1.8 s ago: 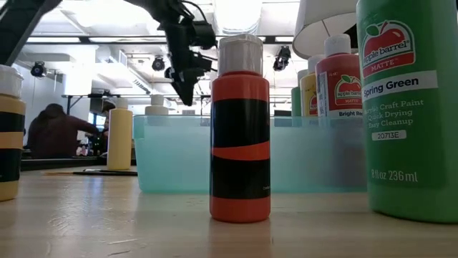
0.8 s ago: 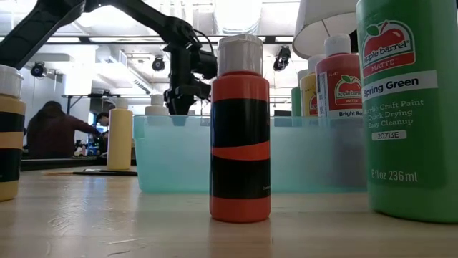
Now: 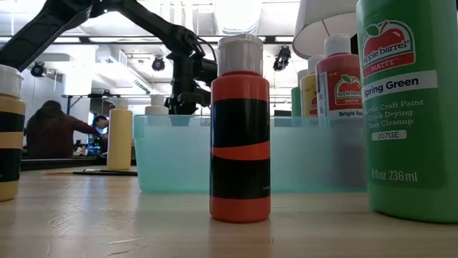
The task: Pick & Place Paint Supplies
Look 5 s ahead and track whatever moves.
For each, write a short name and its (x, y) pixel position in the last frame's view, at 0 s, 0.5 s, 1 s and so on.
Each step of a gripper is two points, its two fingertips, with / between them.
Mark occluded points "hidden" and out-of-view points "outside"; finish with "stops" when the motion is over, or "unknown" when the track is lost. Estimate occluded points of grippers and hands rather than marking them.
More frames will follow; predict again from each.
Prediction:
robot's left gripper: (175, 132)/(180, 132) (175, 137)/(178, 137) (175, 136)/(179, 136) (177, 136)/(178, 136) (178, 130)/(179, 130) (197, 113)/(198, 112) (219, 79)/(218, 76) (233, 58)/(231, 52) (247, 53)/(246, 44) (248, 90)/(248, 84) (255, 116)/(255, 114)
robot's right gripper: (327, 65)/(327, 66) (327, 65)/(327, 66) (327, 65)/(327, 66) (327, 66)/(327, 66) (327, 67)/(327, 67) (328, 69)/(328, 69) (328, 69)/(328, 69) (328, 69)/(328, 69) (329, 73)/(328, 73) (329, 77)/(329, 77) (329, 78)/(329, 78)

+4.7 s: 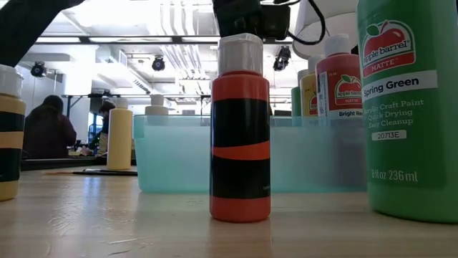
robot's left gripper: (249, 97)/(249, 93) (260, 119)/(260, 116) (263, 118)/(264, 116) (264, 126)/(265, 124) (266, 127)/(268, 124) (270, 120)/(272, 116) (243, 98)/(240, 91) (234, 63)/(231, 54) (224, 35)/(219, 27) (213, 10)/(210, 5) (208, 25)/(206, 23)
robot's right gripper: (329, 77)/(329, 77) (330, 79)/(330, 79) (330, 82)/(330, 82) (330, 82)/(330, 82) (330, 82)/(330, 82) (331, 82)/(331, 82) (330, 82)/(330, 82) (334, 62)/(334, 63) (351, 61)/(350, 64) (371, 45)/(382, 56) (389, 62)/(408, 69)

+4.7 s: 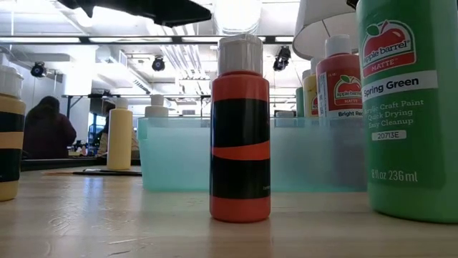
small pink paint bottle: hidden hidden hidden hidden hidden hidden hidden (336, 22) (281, 21) (273, 62) (281, 92)
robot's left gripper: (210, 17)/(208, 13) (207, 26)/(205, 24) (206, 32)/(203, 30) (206, 34)/(203, 32) (205, 34)/(202, 33) (205, 34)/(203, 32) (205, 34)/(203, 32) (207, 30)/(204, 28) (204, 38)/(201, 37) (192, 42)/(187, 41) (188, 45)/(184, 44)
robot's right gripper: (379, 48)/(397, 58) (392, 75)/(410, 80) (395, 81)/(414, 85) (394, 100)/(413, 105) (404, 120)/(421, 123) (407, 122)/(418, 124) (384, 66)/(393, 69) (340, 18)/(346, 23) (281, 16)/(284, 22) (269, 48)/(270, 54) (273, 76)/(274, 80)

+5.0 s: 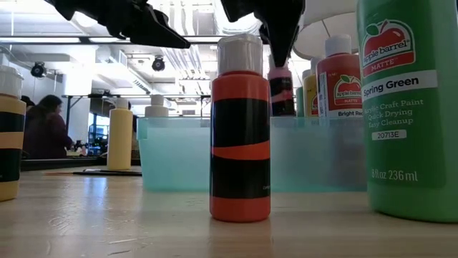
small pink paint bottle: (281, 92) (284, 112) (287, 132) (288, 142) stops
robot's right gripper: (273, 76)/(274, 80) (272, 105)/(271, 108) (281, 126)/(281, 127) (279, 123)/(279, 125) (281, 85)/(281, 90) outside outside (430, 28)/(430, 38) (426, 72)/(426, 80) (424, 87)/(423, 94) (431, 108)/(429, 112)

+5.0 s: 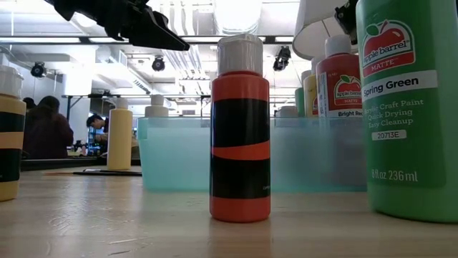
robot's right gripper: (431, 108)/(429, 112) (433, 114)/(431, 117) (436, 110)/(433, 116) (434, 111)/(432, 115) (430, 109)/(426, 115) (441, 98)/(437, 106) (436, 109)/(432, 114) (439, 118)/(435, 120) (440, 116)/(437, 118) (417, 52)/(416, 56) outside

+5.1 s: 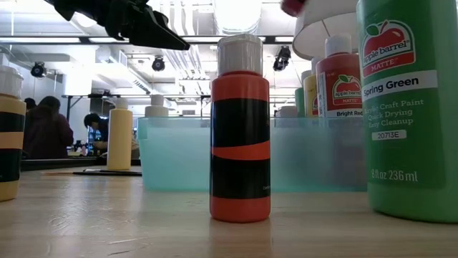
small magenta paint bottle: (298, 0) (269, 10) (270, 67) (283, 106) (298, 130) (301, 135) (300, 142) stops
robot's right gripper: outside outside/(280, 6) (270, 53)/(271, 60) (283, 99)/(282, 103) (292, 109)/(291, 111) (294, 114)/(293, 116) (295, 113)/(293, 117) (280, 68)/(279, 76) outside outside outside

